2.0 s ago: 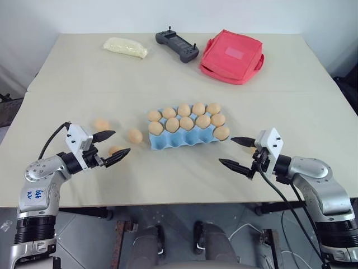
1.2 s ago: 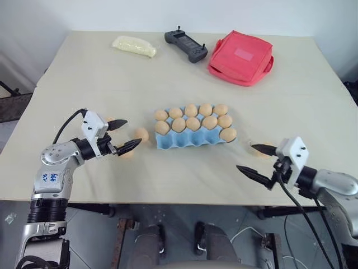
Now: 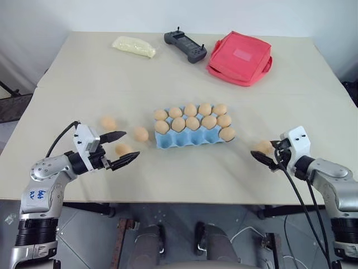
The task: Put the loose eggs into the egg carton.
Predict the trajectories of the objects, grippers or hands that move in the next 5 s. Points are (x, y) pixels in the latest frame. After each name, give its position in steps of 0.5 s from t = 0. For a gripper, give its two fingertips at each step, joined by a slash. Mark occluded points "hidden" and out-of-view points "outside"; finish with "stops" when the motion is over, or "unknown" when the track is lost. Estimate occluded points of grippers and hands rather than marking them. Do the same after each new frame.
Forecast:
brown egg: (264, 148) (255, 119) (213, 125) (207, 130) (202, 133) stops
brown egg: (124, 150) (121, 151) (120, 152) (117, 154) (115, 155) (117, 154) (115, 154) (114, 143) (116, 144) (117, 141) (119, 131)
brown egg: (141, 134) (138, 134) (138, 135) (135, 136) (132, 137) (134, 136) (131, 136) (131, 136) (131, 136) (134, 134) (137, 132)
brown egg: (109, 124) (105, 124) (105, 124) (101, 126) stops
left gripper: (126, 133)/(140, 152) (125, 131)/(140, 150) (124, 126)/(140, 145) (104, 123)/(125, 139) (78, 128)/(105, 138) (70, 163)/(100, 169) (93, 150)/(119, 157) (101, 146)/(124, 152) (109, 139)/(130, 146) (110, 136)/(131, 141) (113, 126)/(134, 134)
right gripper: (267, 142)/(250, 151) (258, 113)/(241, 123) (216, 118)/(202, 129) (216, 115)/(204, 132) (216, 117)/(209, 141) (205, 128)/(205, 152) (203, 129)/(205, 154) (208, 129)/(207, 154) (208, 128)/(207, 152) (209, 129)/(207, 153) (214, 130)/(212, 154)

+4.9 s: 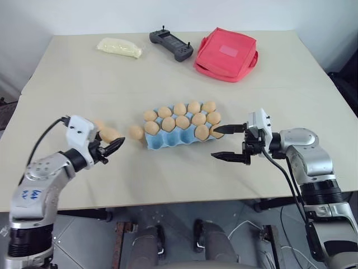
brown egg: (110, 136) (154, 113) (180, 115) (190, 129) (191, 135) stops
brown egg: (136, 132) (141, 130) hidden hidden (143, 129) (143, 129) (144, 128) (143, 128) (141, 127) (138, 124) (137, 124)
left gripper: (103, 131)/(125, 137) (151, 108)/(168, 120) (178, 110)/(192, 123) (189, 112)/(201, 129) (160, 98)/(176, 115) (114, 117)/(136, 127) (101, 135)/(124, 143) (120, 123)/(138, 135) (134, 114)/(149, 129) (135, 115)/(150, 129) (134, 117)/(147, 127)
right gripper: (213, 130)/(211, 154) (221, 130)/(216, 154) (228, 130)/(220, 154) (230, 130)/(221, 153) (228, 128)/(220, 151) (222, 127)/(216, 151) stops

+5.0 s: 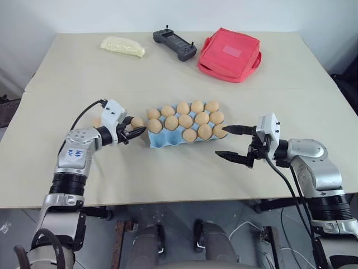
brown egg: (137, 124) (157, 107) (175, 126) (174, 137) stops
brown egg: (100, 124) hidden hidden hidden (100, 126) (102, 125) (101, 122) (102, 116) (127, 111) (152, 128) (157, 140)
left gripper: (134, 117)/(147, 127) (154, 99)/(167, 113) (175, 117)/(184, 132) (174, 115)/(185, 134) (103, 112)/(125, 121) (83, 122)/(108, 127) (83, 117)/(106, 119) (93, 111)/(113, 114) (124, 104)/(142, 112) (151, 117)/(165, 130) (153, 115)/(166, 132)
right gripper: (222, 128)/(215, 152) (222, 128)/(215, 152) (225, 129)/(216, 152) (225, 129)/(217, 152) (226, 124)/(219, 148) (218, 123)/(214, 147) (216, 123)/(211, 147) (218, 123)/(213, 147) (219, 124)/(214, 149) (222, 126)/(216, 150) (225, 127)/(218, 151)

